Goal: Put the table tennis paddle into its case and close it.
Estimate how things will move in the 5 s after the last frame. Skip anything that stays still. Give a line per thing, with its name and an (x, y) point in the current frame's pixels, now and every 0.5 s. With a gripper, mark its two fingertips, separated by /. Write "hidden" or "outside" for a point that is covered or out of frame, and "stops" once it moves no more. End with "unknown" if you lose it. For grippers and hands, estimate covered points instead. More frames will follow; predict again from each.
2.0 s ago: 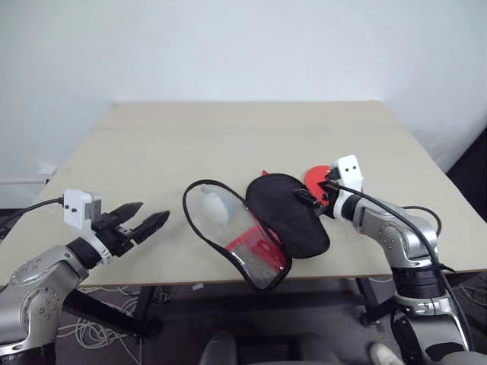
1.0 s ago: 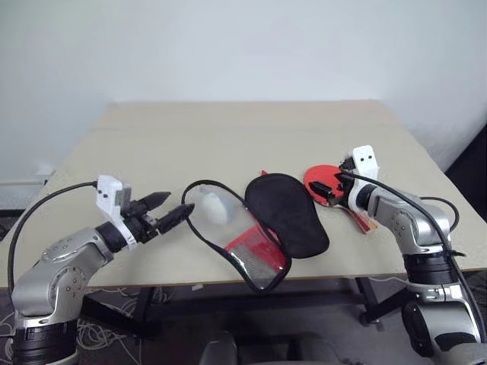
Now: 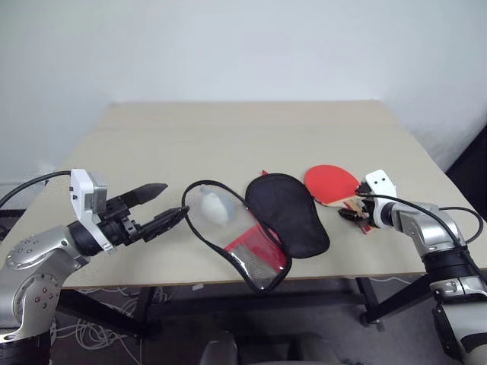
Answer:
red table tennis paddle: (336, 194) (334, 193) (314, 194) (279, 201) (282, 206) (283, 206) stops
red and black paddle case: (257, 228) (255, 229) (254, 230) (254, 230) (255, 229) (255, 229) (259, 226) (280, 212) (290, 213) stops
left gripper: (167, 185)/(189, 207) (167, 186)/(189, 207) (166, 186)/(190, 206) (166, 185)/(190, 205) (166, 186)/(190, 207) (155, 204)/(175, 223) (163, 225)/(174, 231) (250, 207)/(256, 211) (284, 200)/(288, 202) (259, 234)/(265, 234) (277, 243)/(282, 243)
right gripper: (356, 192)/(339, 211) (354, 194)/(343, 211) (334, 196)/(326, 214) (303, 204)/(297, 224) (302, 205)/(295, 224) (314, 186)/(295, 204) (325, 175)/(308, 196) (327, 179)/(317, 206) (338, 175)/(332, 208) (335, 176)/(331, 210) (333, 179)/(328, 212)

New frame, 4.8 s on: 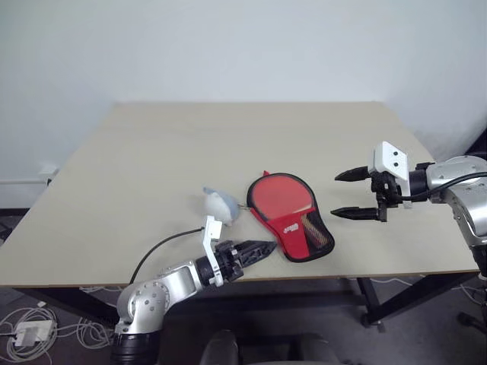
red table tennis paddle: (287, 206) (287, 206) (291, 206) (295, 206) (294, 206) (294, 206) (297, 206) (297, 206) (294, 206) (290, 207) (293, 227)
red and black paddle case: (291, 216) (291, 216) (294, 216) (299, 216) (298, 216) (297, 216) (301, 216) (301, 215) (298, 215) (294, 216) (297, 236)
blue and white plush zipper charm: (222, 207) (222, 207) (227, 206) (231, 205) (229, 206) (228, 206) (232, 204) (234, 203) (231, 202) (227, 201) (232, 207)
left gripper: (271, 243)/(277, 244) (285, 243)/(290, 243) (286, 241)/(296, 232) (291, 241)/(305, 227) (290, 242)/(307, 228) (289, 243)/(308, 228) (293, 239)/(311, 224) (295, 237)/(313, 224) (291, 238)/(302, 231) (286, 241)/(289, 238) (287, 265)/(291, 263)
right gripper: (334, 179)/(330, 212) (331, 179)/(326, 211) (327, 180)/(320, 214) (324, 180)/(317, 214) (321, 180)/(314, 215) (320, 181)/(313, 215) (319, 182)/(312, 215) (317, 182)/(310, 215) (316, 182)/(308, 214) (314, 182)/(307, 214) (312, 184)/(305, 216)

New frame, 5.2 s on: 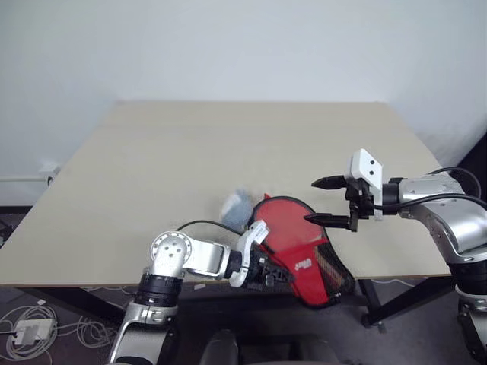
red table tennis paddle: (295, 240) (289, 251) stops
red and black paddle case: (300, 249) (293, 265) stops
left gripper: (289, 280)/(294, 278) (272, 295)/(278, 294) (253, 262)/(264, 266) (232, 222)/(251, 231) (209, 188)/(231, 197) (211, 196)/(232, 204) (217, 177)/(234, 179) (224, 191)/(237, 191) (229, 198)/(241, 198) (234, 205)/(244, 204) (236, 208)/(244, 206)
right gripper: (311, 185)/(304, 217) (308, 186)/(301, 219) (303, 188)/(296, 217) (298, 189)/(291, 214) (284, 200)/(280, 213) (267, 217)/(266, 220) (264, 226)/(263, 229) (260, 227)/(259, 230) stops

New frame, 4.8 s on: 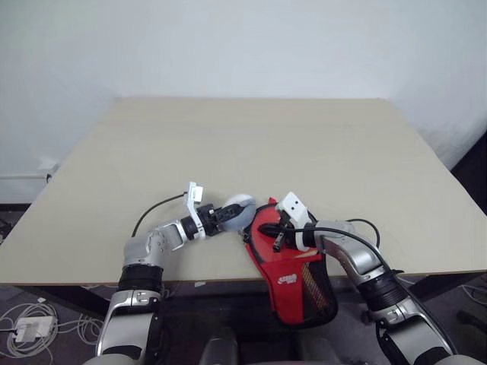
blue and white plush zipper charm: (237, 213) (237, 210) (237, 208) (238, 202) (244, 195) (251, 189) (253, 186) (252, 183) (250, 181) (262, 179) (279, 190)
left gripper: (237, 208)/(245, 207) (236, 206)/(243, 205) (235, 204)/(242, 202) (236, 199)/(242, 197) (242, 192)/(248, 191) (249, 185)/(254, 185) (251, 182)/(256, 181) (250, 180)/(255, 179) (250, 178)/(253, 176) (262, 177)/(266, 176) (279, 187)/(284, 189)
right gripper: (259, 227)/(258, 230) (259, 227)/(258, 230) (259, 227)/(259, 230) (259, 228)/(259, 231) (259, 229)/(258, 232) (259, 230)/(258, 233) (261, 229)/(260, 232) (265, 227)/(264, 230) (269, 224)/(268, 227) stops

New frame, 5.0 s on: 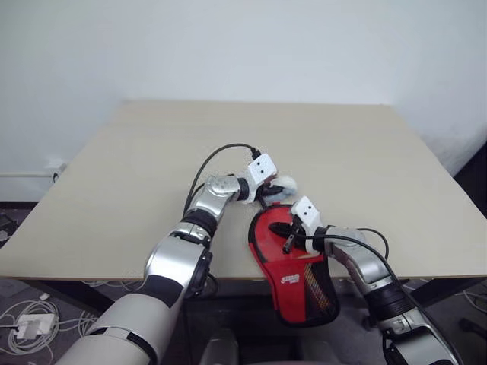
blue and white plush zipper charm: (279, 190) (283, 204) (281, 209) (279, 211) (278, 216) (277, 220) (275, 220) (275, 220) (272, 215) (268, 208) (265, 201)
left gripper: (279, 187)/(284, 189) (289, 195)/(288, 212) (288, 193)/(287, 222) (270, 198)/(272, 232) (266, 221)/(267, 238) (278, 238)/(278, 241) (286, 240)/(286, 243) (286, 241)/(287, 244) (286, 241)/(287, 244) (289, 237)/(290, 240) (294, 231)/(295, 234)
right gripper: (269, 225)/(268, 228) (270, 226)/(269, 229) (269, 226)/(268, 229) (271, 230)/(270, 233) (291, 233)/(287, 245) (308, 221)/(299, 244) (293, 206)/(281, 232) (281, 207)/(271, 229) (277, 209)/(271, 220) (275, 204)/(271, 209) (273, 196)/(270, 201)

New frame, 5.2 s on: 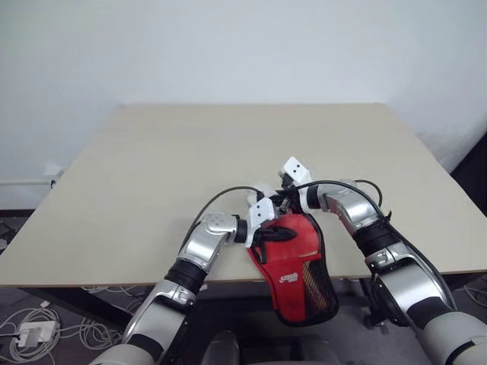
blue and white plush zipper charm: (266, 199) (266, 193) (270, 186) (297, 180) (333, 197) (342, 224) (351, 244) (358, 280) (351, 306) (339, 329) (342, 325)
right gripper: (274, 194)/(270, 199) (272, 191)/(267, 196) (275, 182)/(271, 188) (301, 176)/(298, 181) (340, 193)/(336, 198) (351, 220)/(347, 227) (360, 240)/(356, 247) (370, 271)/(368, 281) (363, 296)/(363, 308) (352, 317)/(354, 331) (339, 281)/(351, 319)

